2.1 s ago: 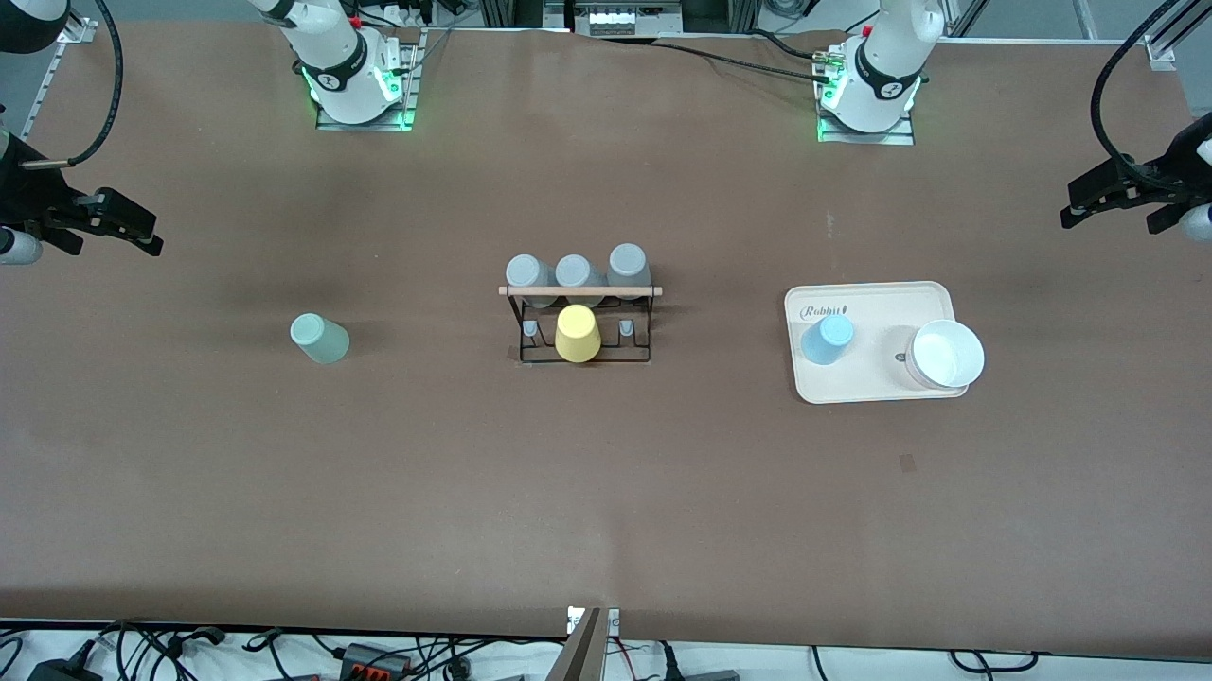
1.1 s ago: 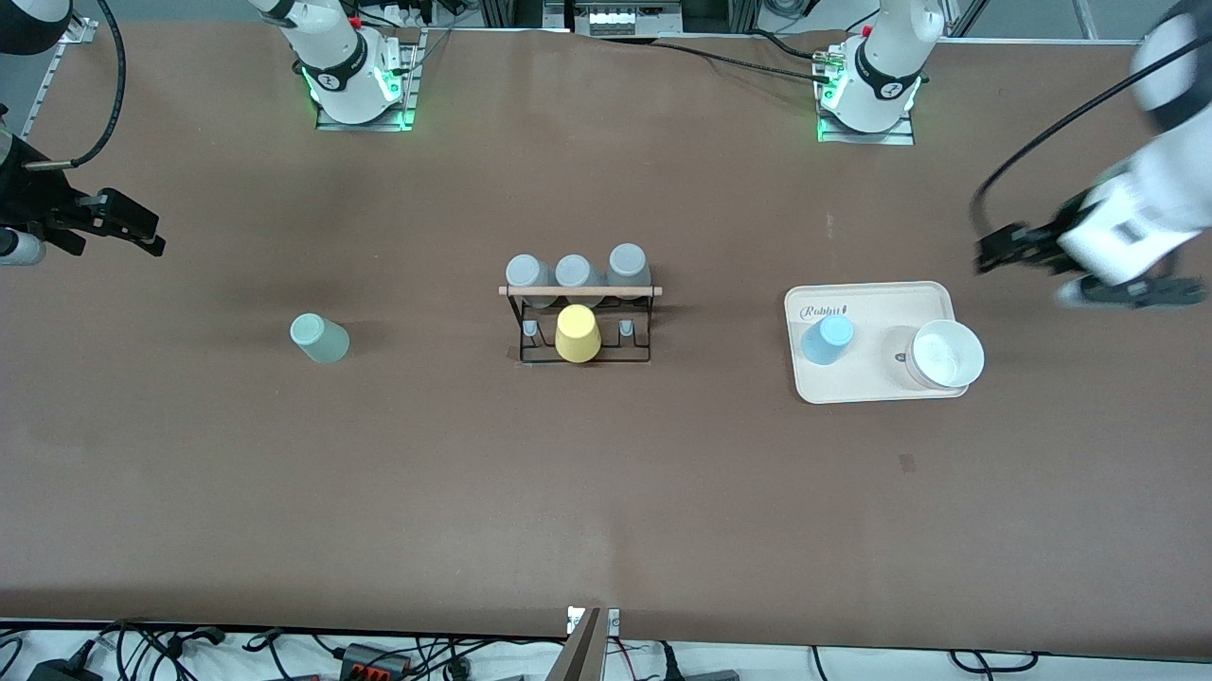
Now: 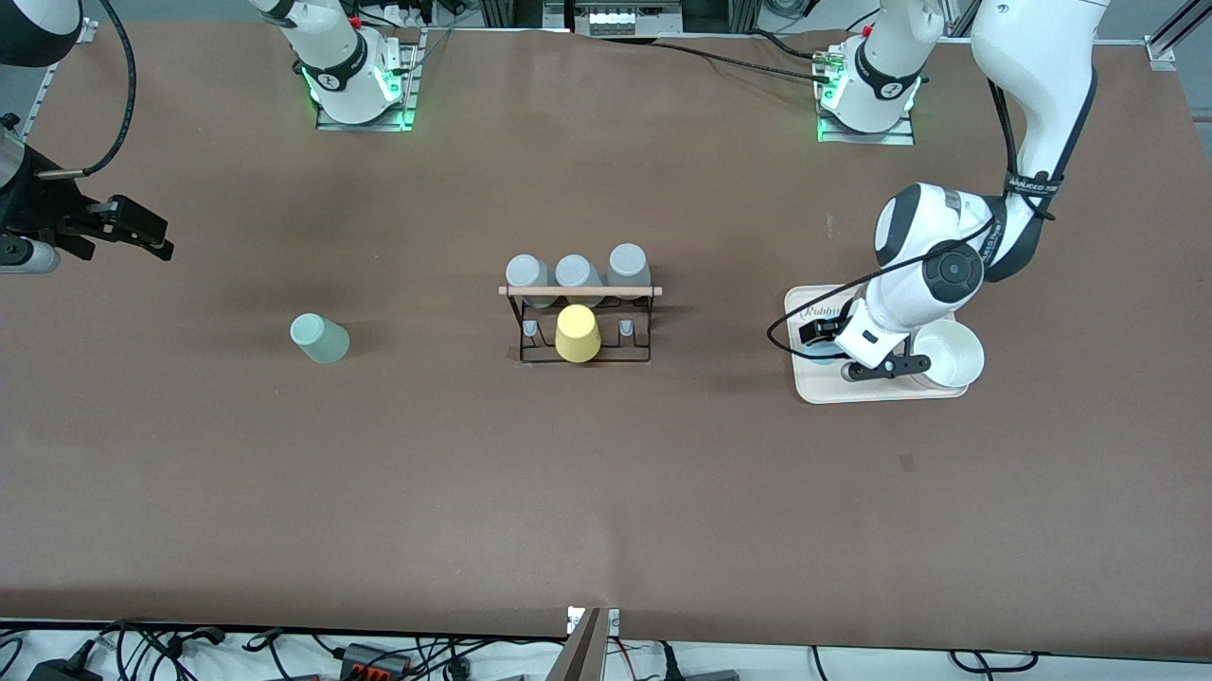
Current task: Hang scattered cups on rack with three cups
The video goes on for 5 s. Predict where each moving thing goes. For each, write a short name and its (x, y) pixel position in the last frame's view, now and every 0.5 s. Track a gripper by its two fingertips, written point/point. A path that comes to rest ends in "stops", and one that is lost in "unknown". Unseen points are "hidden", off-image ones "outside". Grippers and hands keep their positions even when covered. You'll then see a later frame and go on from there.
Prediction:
light blue cup: (828, 340) (828, 340) (828, 340) (830, 341) (808, 341) (714, 337) (649, 335) (631, 335) hidden hidden (627, 337)
robot's left gripper: (810, 341)/(858, 334) (808, 335)/(855, 329) (817, 333)/(851, 329) (820, 335)/(853, 331) (813, 336)/(851, 324) (690, 321)/(726, 304) (622, 323)/(657, 305) (612, 322)/(645, 304) (608, 327)/(641, 310) (610, 335)/(642, 317) (607, 338)/(648, 316)

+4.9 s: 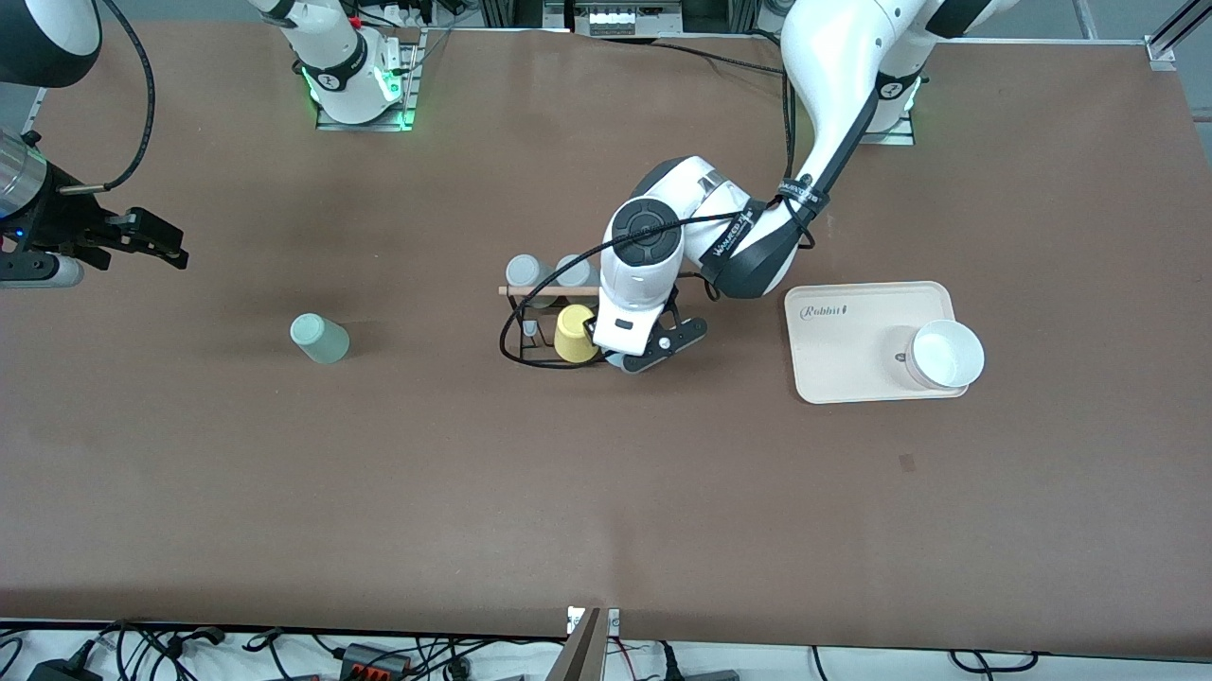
mint green cup: (320, 339) (320, 339) (320, 339) (320, 339) (320, 339) (320, 339) (320, 339) (315, 339) (347, 348) (461, 333) (513, 328)
robot's left gripper: (607, 337)/(646, 315) (641, 363)/(684, 334) (767, 380)/(815, 344) (888, 362)/(946, 328) (974, 311)/(1043, 292) (1011, 229)/(1088, 222) (1045, 204)/(1124, 203) (1047, 205)/(1127, 203) (1060, 199)/(1142, 198) stops
robot's right gripper: (109, 263)/(181, 262) (113, 265)/(184, 264) (129, 275)/(198, 275) (195, 315)/(256, 313) (261, 341)/(316, 340) (275, 339)/(327, 339) (289, 338)/(338, 338) (289, 338)/(324, 338) (319, 350)/(360, 347) (436, 322)/(478, 324) (488, 318)/(528, 324)

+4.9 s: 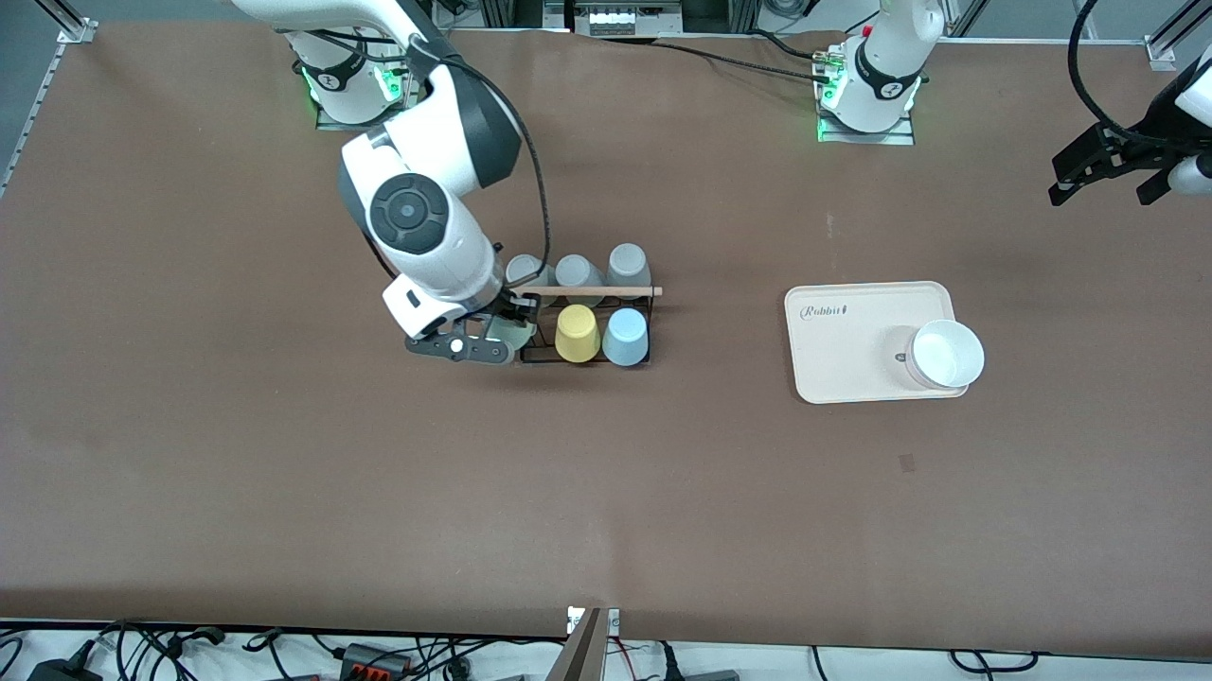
robot's left gripper: (1055, 199)/(1137, 198) (1047, 204)/(1128, 204) (1047, 204)/(1128, 204) (1046, 205)/(1127, 205) (1046, 205)/(1127, 205) (1046, 205)/(1127, 205) (1046, 205)/(1127, 205) (1045, 207)/(1126, 206) (1044, 207)/(1125, 207) (1048, 211)/(1128, 211) (1044, 238)/(1124, 239)
robot's right gripper: (480, 316)/(521, 321) (499, 322)/(538, 329) (503, 324)/(541, 331) (502, 327)/(539, 335) (504, 327)/(541, 335) (506, 329)/(542, 337) (508, 329)/(544, 337) (498, 330)/(551, 343) (427, 347)/(484, 366) (248, 379)/(309, 397) (116, 371)/(189, 381)

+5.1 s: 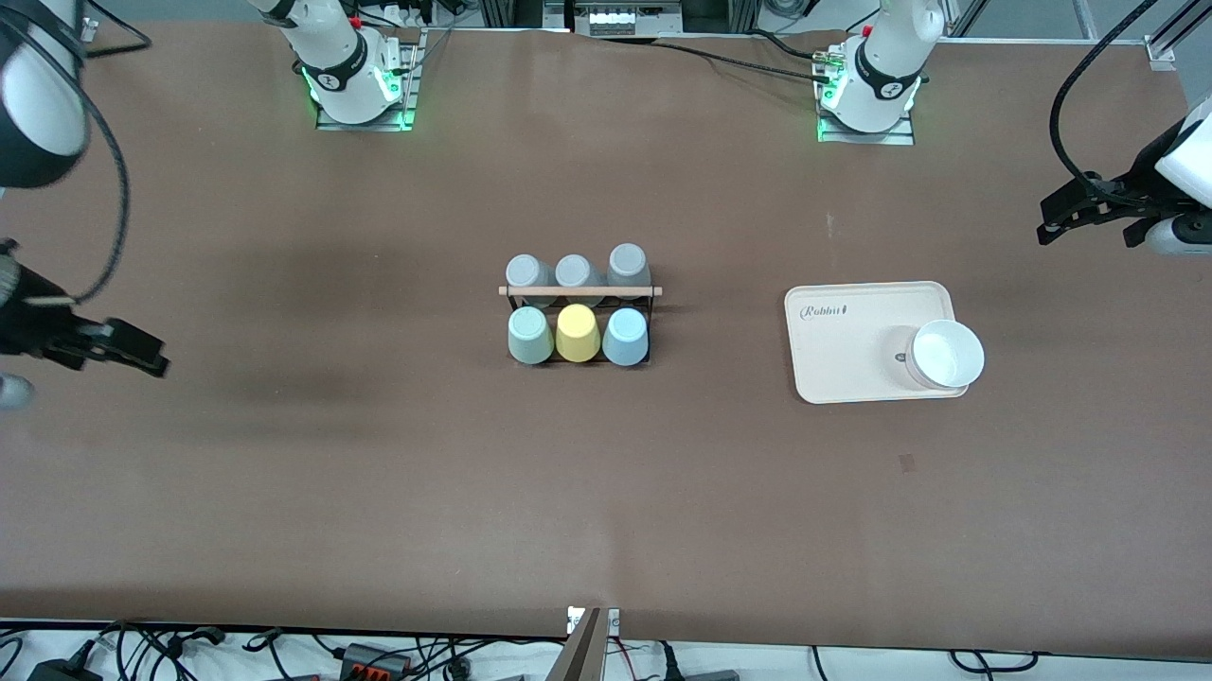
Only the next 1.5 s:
robot's right gripper: (90, 363)/(165, 371) (72, 331)/(150, 334) (92, 277)/(165, 280) (102, 250)/(174, 253)

